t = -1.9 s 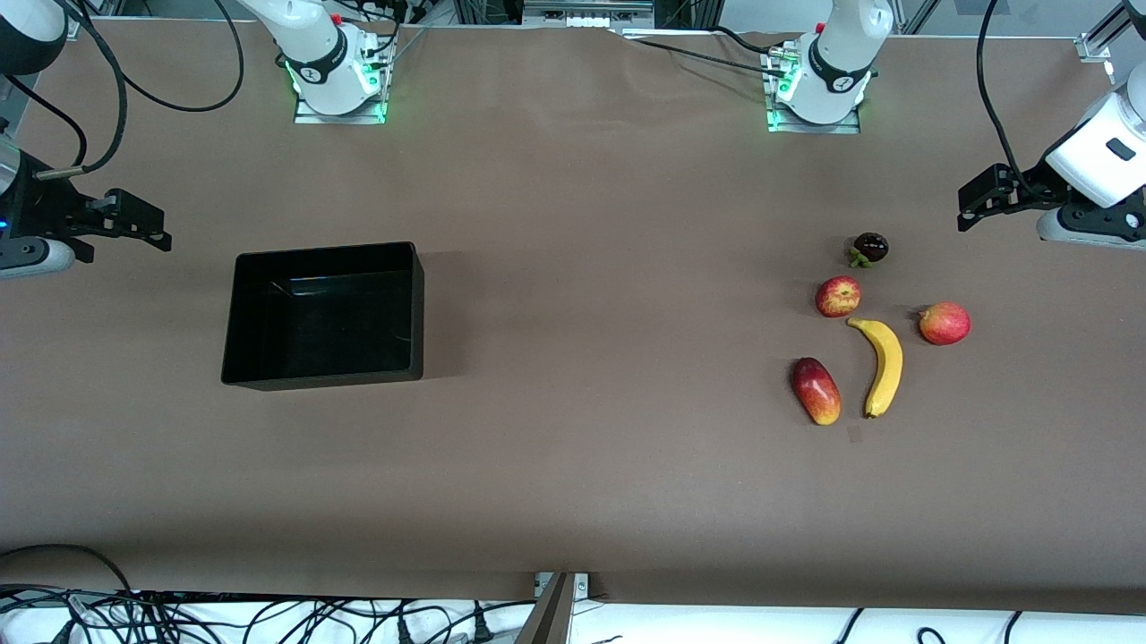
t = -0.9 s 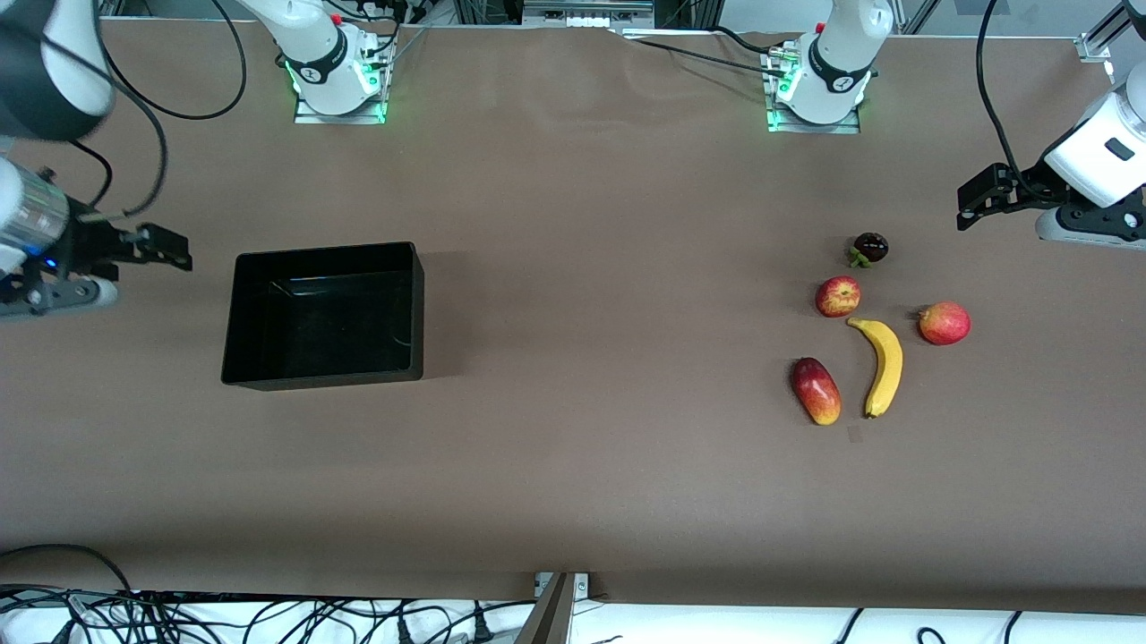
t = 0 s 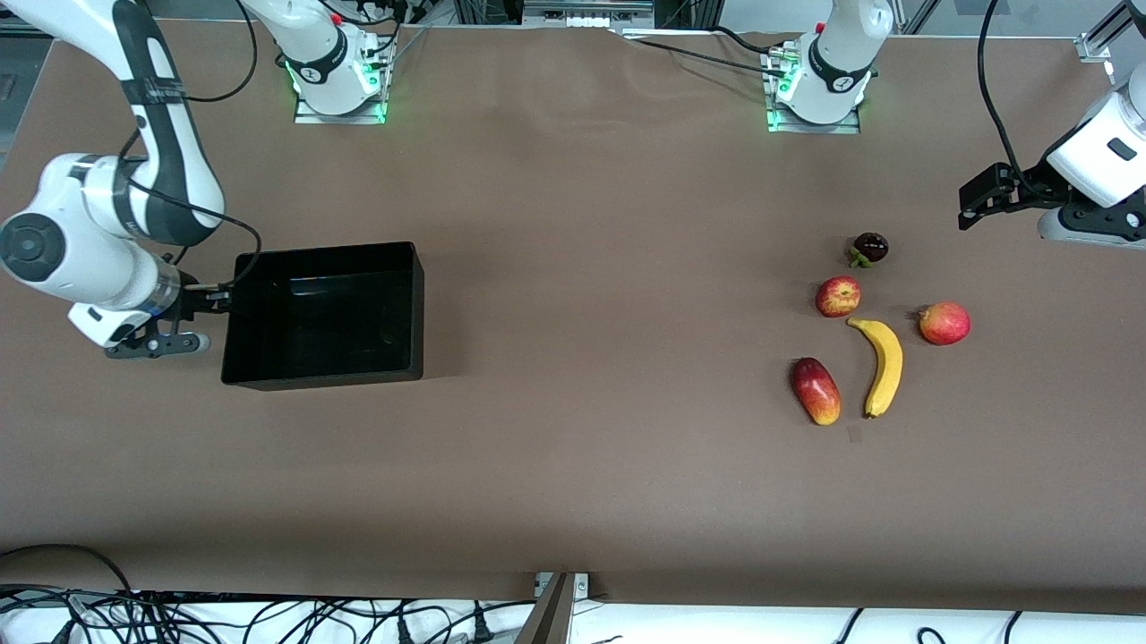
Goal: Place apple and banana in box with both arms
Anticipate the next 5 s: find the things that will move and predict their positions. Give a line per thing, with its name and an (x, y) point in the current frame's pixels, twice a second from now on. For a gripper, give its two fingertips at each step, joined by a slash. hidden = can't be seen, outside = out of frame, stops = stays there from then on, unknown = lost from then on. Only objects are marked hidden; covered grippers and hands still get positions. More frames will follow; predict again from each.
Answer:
black box: (324, 317) (324, 317) (323, 319) (362, 328) (491, 327) (617, 321) (686, 318) stops
red-yellow apple: (838, 297) (838, 297) (838, 297) (838, 297) (838, 297) (838, 297) (838, 297) (838, 297) (838, 297) (821, 294) (802, 292)
robot's left gripper: (963, 225)/(1037, 233) (963, 225)/(1037, 233) (963, 225)/(1037, 233) (964, 224)/(1039, 233) (963, 224)/(1038, 233) (963, 224)/(1038, 233) (925, 226)/(990, 235) (862, 287)/(915, 295) (822, 293)/(869, 299) (817, 296)/(851, 301) (828, 288)/(863, 294)
robot's right gripper: (193, 314)/(246, 310) (216, 301)/(262, 298) (234, 298)/(250, 297) (236, 316)/(238, 316) (348, 322)/(351, 322) (531, 298)/(534, 297) (595, 287)/(597, 287) (598, 286)/(603, 286) (571, 299)/(615, 300) (436, 311)/(496, 316) (305, 273)/(370, 273)

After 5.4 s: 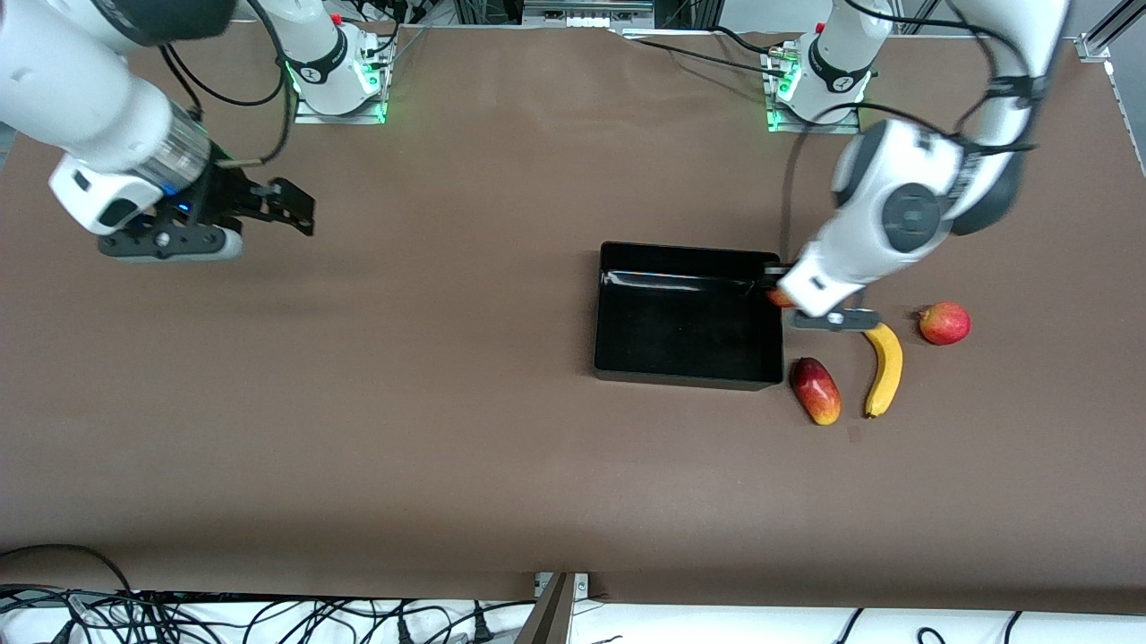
red-yellow apple: (788, 290) hidden hidden (720, 286) (720, 286) (720, 286) (720, 286) (720, 286) (720, 286) hidden hidden
yellow banana: (881, 365) (881, 365) (881, 365) (881, 365) (881, 365) (881, 365) (881, 362) (870, 342) (785, 311) (714, 304) (690, 309)
robot's left gripper: (770, 285)/(806, 286) (705, 289)/(739, 287) (701, 291)/(734, 290) (736, 295)/(787, 289) (853, 327)/(907, 337) (869, 360)/(914, 382) (871, 366)/(890, 376) (871, 351)/(887, 360) (789, 315)/(808, 320) (673, 309)/(691, 311) (659, 308)/(676, 310)
robot's right gripper: (241, 231)/(307, 229) (176, 229)/(243, 224) (165, 229)/(232, 224) (152, 229)/(221, 226) (145, 232)/(216, 229) stops

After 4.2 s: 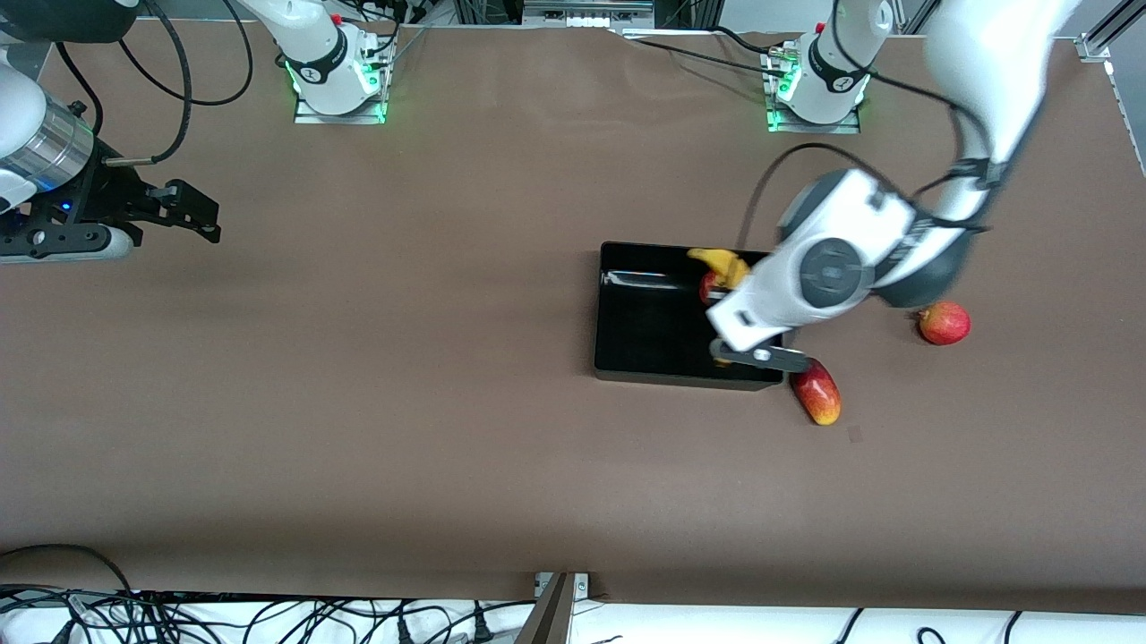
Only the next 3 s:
yellow banana: (729, 301) (704, 306) (680, 311) (661, 315) stops
robot's left gripper: (729, 306)/(748, 310) (665, 308)/(682, 310) (660, 312)/(679, 313) (688, 329)/(737, 329) (795, 290)/(858, 291) (893, 260)/(962, 267) (952, 209)/(1026, 217)

